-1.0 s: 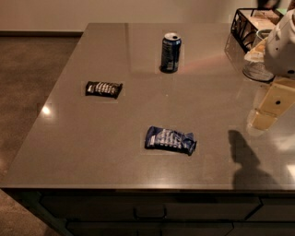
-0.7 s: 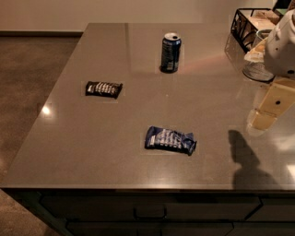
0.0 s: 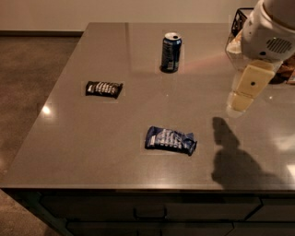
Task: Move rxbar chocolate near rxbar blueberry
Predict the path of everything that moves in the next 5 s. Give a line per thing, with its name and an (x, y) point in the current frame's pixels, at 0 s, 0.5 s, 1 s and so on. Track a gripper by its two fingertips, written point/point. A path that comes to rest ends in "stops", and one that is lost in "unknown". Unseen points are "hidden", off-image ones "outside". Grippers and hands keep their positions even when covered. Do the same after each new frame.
black chocolate rxbar: (104, 89) (104, 89) (104, 89) (104, 89) (104, 89) (104, 89) (104, 89) (110, 89) (122, 89) (141, 91) (159, 93)
robot gripper: (233, 114)/(228, 49) (193, 97)/(194, 44) (149, 93)/(155, 49) (126, 96)/(133, 58) (107, 100)/(117, 66) (101, 103)/(111, 70) (99, 98)/(104, 83) (106, 93)/(108, 85) (119, 84)/(121, 81) (138, 85)/(139, 82) (157, 86)/(158, 83)

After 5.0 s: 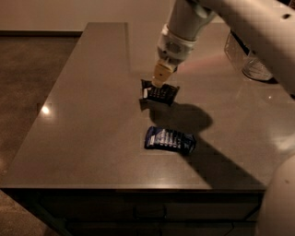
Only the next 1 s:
black chocolate rxbar: (159, 93) (170, 102) (181, 111)
robot gripper: (157, 86)/(158, 83) (167, 95)/(169, 92) (178, 104)/(179, 100)

